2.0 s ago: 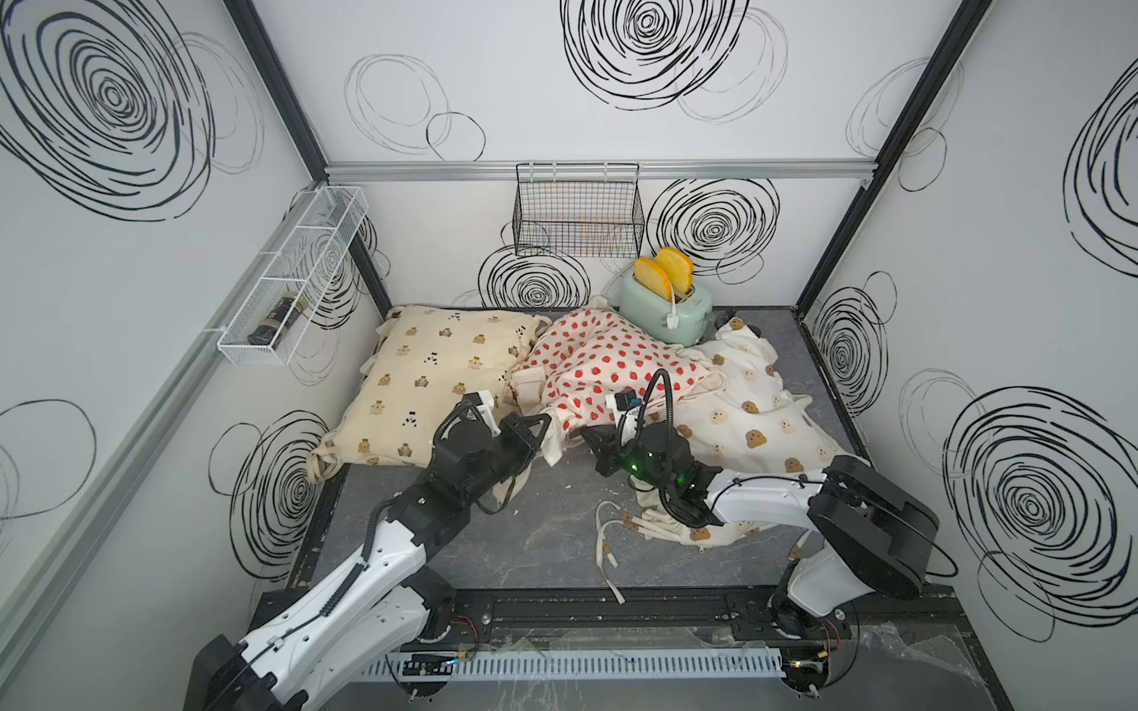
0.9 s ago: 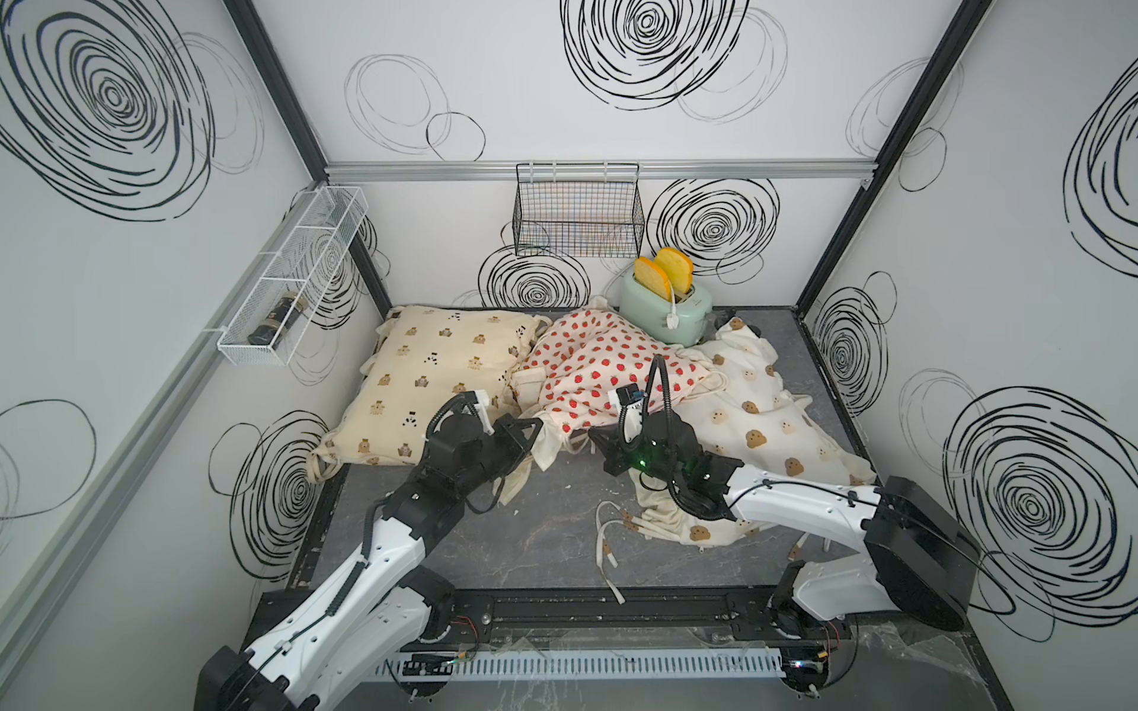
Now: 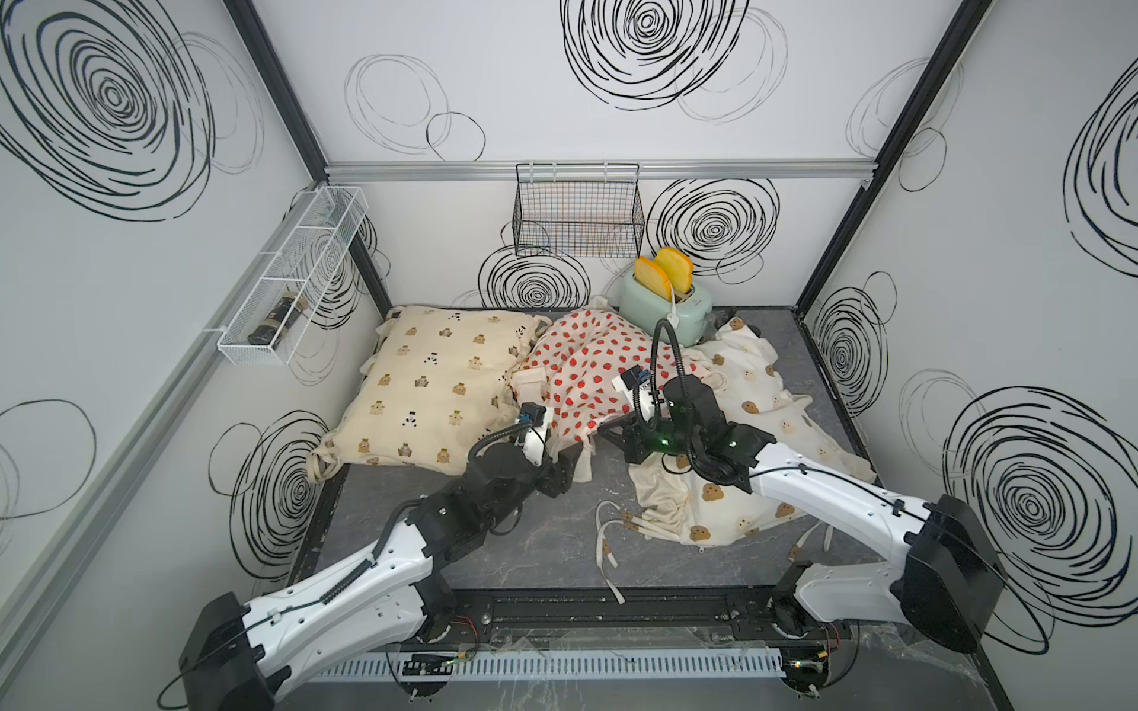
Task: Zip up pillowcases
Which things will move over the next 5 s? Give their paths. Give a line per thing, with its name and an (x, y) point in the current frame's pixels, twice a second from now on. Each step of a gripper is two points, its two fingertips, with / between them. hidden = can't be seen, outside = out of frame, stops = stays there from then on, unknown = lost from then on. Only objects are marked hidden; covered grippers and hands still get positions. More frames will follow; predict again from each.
red strawberry-print pillow: (599, 370) (599, 367) (596, 365) (591, 366) (595, 367) (601, 381) (600, 400) (593, 399) (586, 394) (588, 389) (585, 370)
left gripper: (581, 443)/(580, 450) (587, 438)/(585, 445) (568, 431)/(567, 437) (538, 416)/(542, 421) (526, 410)/(534, 415) (544, 417)/(567, 424) (539, 422)/(566, 423) (546, 424)/(573, 426) (565, 431)/(590, 429) (596, 408)/(615, 405) (584, 363)/(599, 365)
right gripper: (597, 432)/(599, 427) (599, 432)/(600, 427) (607, 432)/(609, 427) (633, 422)/(635, 417) (672, 403)/(674, 397) (673, 392)/(680, 383) (650, 384)/(662, 370) (625, 389)/(633, 378) (618, 354)/(623, 346) (614, 334)/(619, 327) (630, 336)/(628, 319)

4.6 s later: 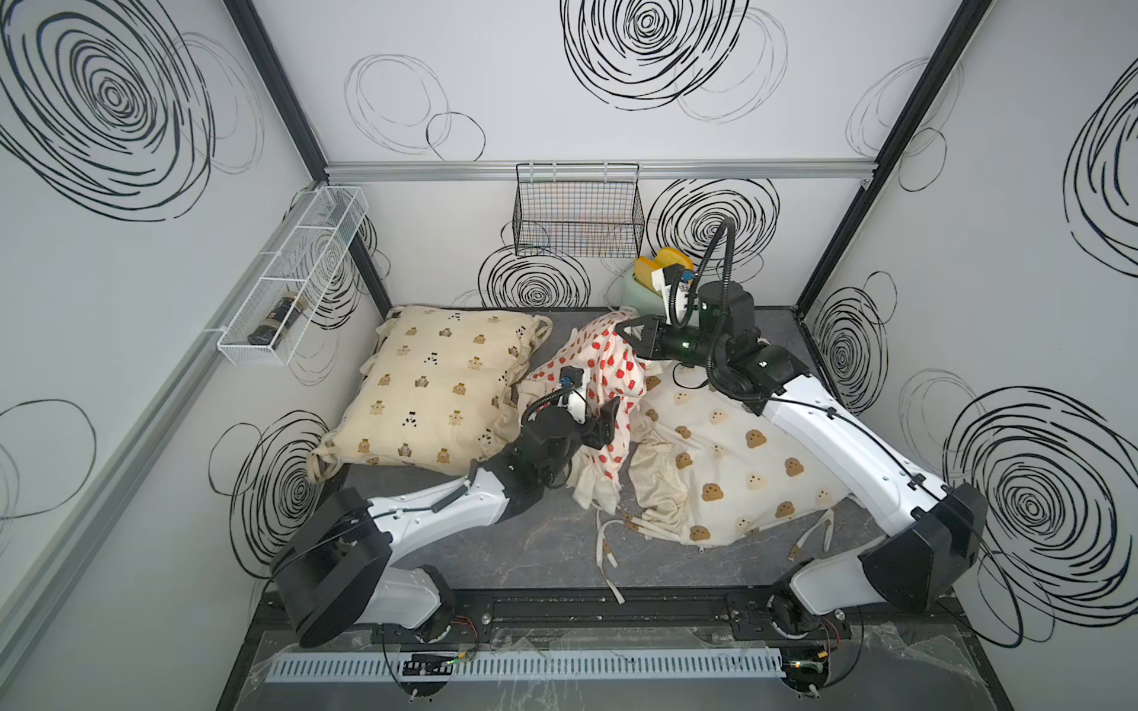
red strawberry-print pillow: (589, 387) (584, 365) (580, 343) (496, 275) (469, 366) (470, 375) (475, 377) stops
left gripper: (603, 402)/(621, 398) (580, 353)/(594, 356) (557, 304)/(567, 315) (478, 251)/(491, 258) (503, 347)/(522, 350) (526, 376)/(543, 382) (575, 420)/(590, 431) (644, 467)/(656, 478) (674, 473)/(683, 484) (675, 461)/(684, 470) (657, 445)/(664, 454)
right gripper: (613, 331)/(619, 324) (634, 338)/(630, 318) (654, 345)/(642, 313) (664, 365)/(647, 336) (682, 378)/(662, 351) (702, 383)/(685, 357) (741, 391)/(731, 366) (770, 402)/(764, 379) (772, 403)/(767, 382) (768, 407)/(763, 387) (756, 413)/(751, 394)

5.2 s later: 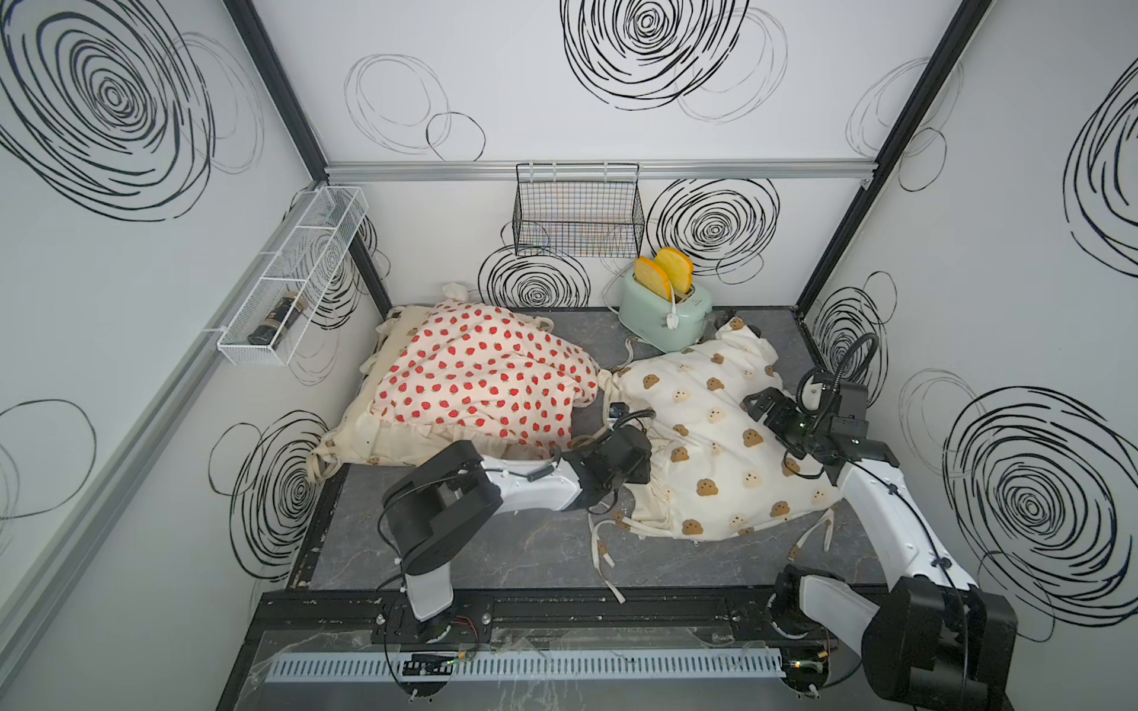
white pillow with brown bears: (715, 435) (686, 432) (677, 430) (677, 430) (677, 430) (676, 430) (673, 429) (658, 424) stops
left gripper: (644, 437)/(649, 446) (589, 421)/(594, 428) (569, 435)/(574, 443) (586, 482)/(591, 493) (596, 492)/(603, 501) (601, 494)/(606, 501) (607, 492)/(610, 499) (620, 491)/(622, 498) (625, 485)/(626, 491) (626, 479)/(626, 486) (629, 467)/(629, 473)
right gripper: (749, 416)/(743, 398) (681, 428)/(677, 416) (672, 421)/(670, 409) (660, 456)/(659, 439) (646, 488)/(648, 467) (682, 475)/(684, 458) (690, 459)/(693, 447) (669, 436)/(674, 424) (676, 441)/(672, 422) (657, 509)/(639, 484) (640, 531)/(632, 517)

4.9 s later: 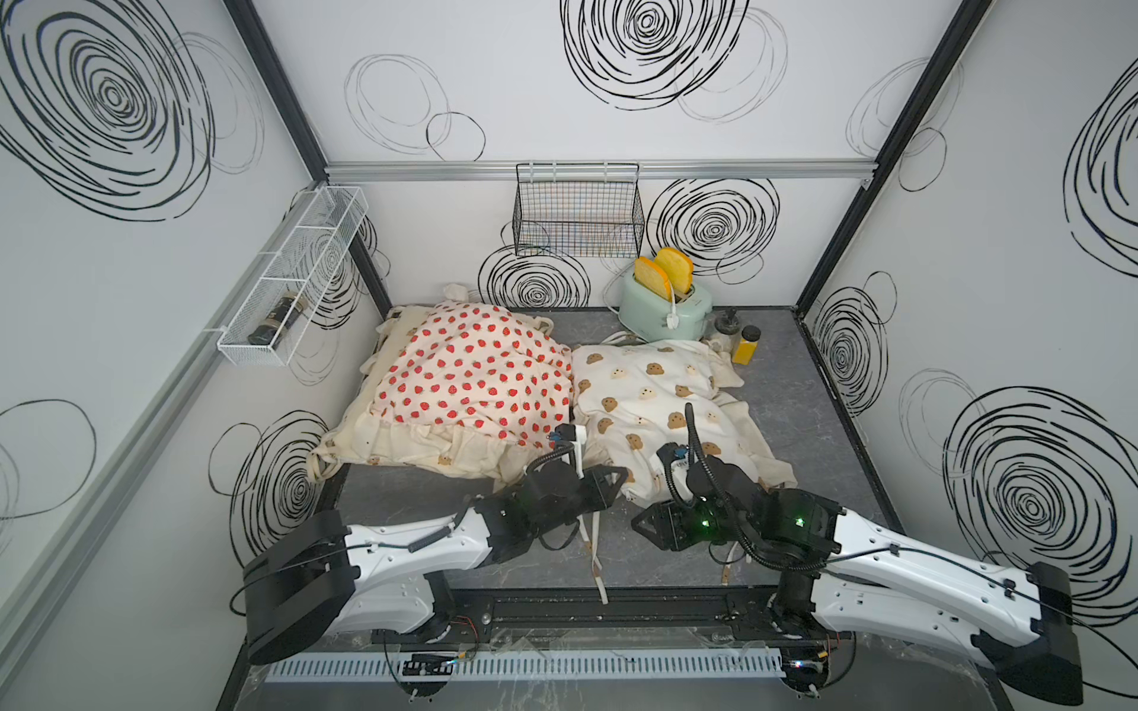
white pillow with brown bears: (665, 421) (663, 415) (662, 412) (662, 411) (662, 411) (662, 411) (660, 412) (655, 411) (648, 411) (644, 408) (654, 411)
left gripper: (628, 469)/(628, 475) (634, 453)/(634, 459) (637, 448)/(637, 453) (637, 448)/(637, 453) (637, 448)/(637, 453) (635, 449)/(635, 455) (629, 453)/(629, 459) (603, 441)/(603, 446) (572, 426)/(572, 431) (554, 423)/(554, 429) (586, 449)/(587, 456)
right gripper: (640, 535)/(631, 521) (640, 504)/(636, 494) (632, 482)/(632, 476) (628, 482)/(628, 476) (629, 479)/(629, 474) (631, 477)/(631, 472) (638, 482)/(640, 476) (659, 486)/(661, 481) (684, 492)/(686, 487) (710, 479)/(712, 473) (739, 459)/(741, 451)

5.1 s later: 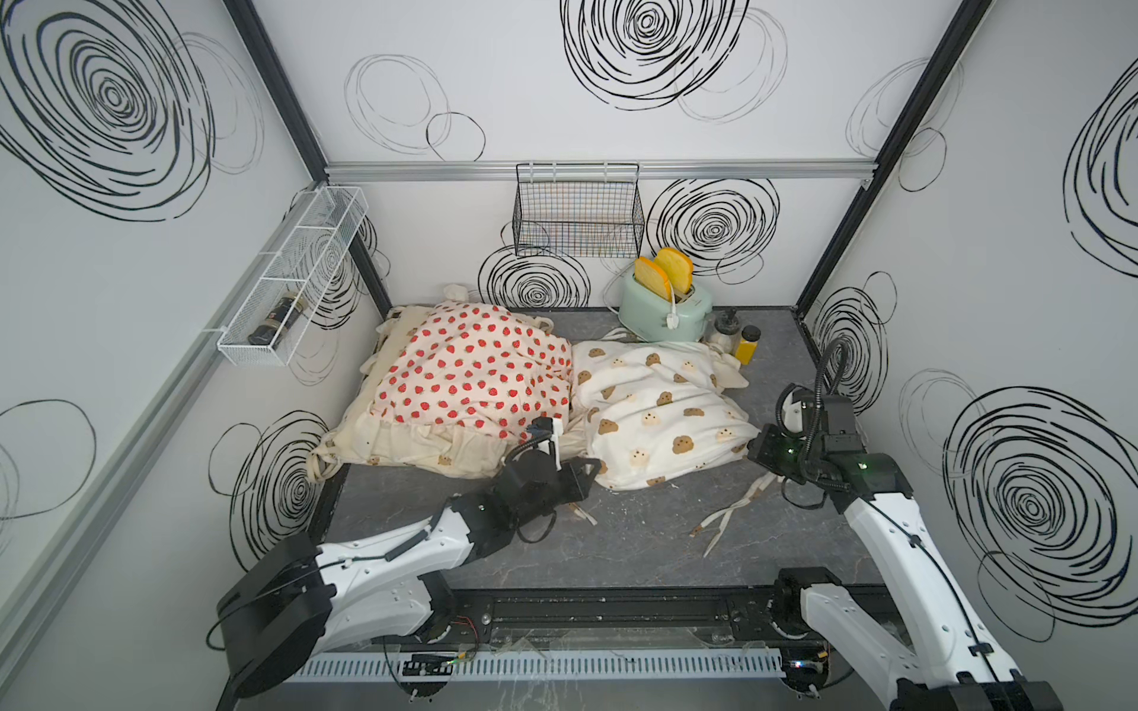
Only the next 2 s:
left gripper: (599, 459)/(601, 466) (592, 450)/(606, 453) (478, 403)/(499, 394) (444, 423)/(471, 416) (457, 414)/(485, 411)
right gripper: (747, 453)/(749, 444) (747, 444)/(742, 423) (746, 417)/(756, 396) (736, 431)/(748, 408) (727, 434)/(736, 405)

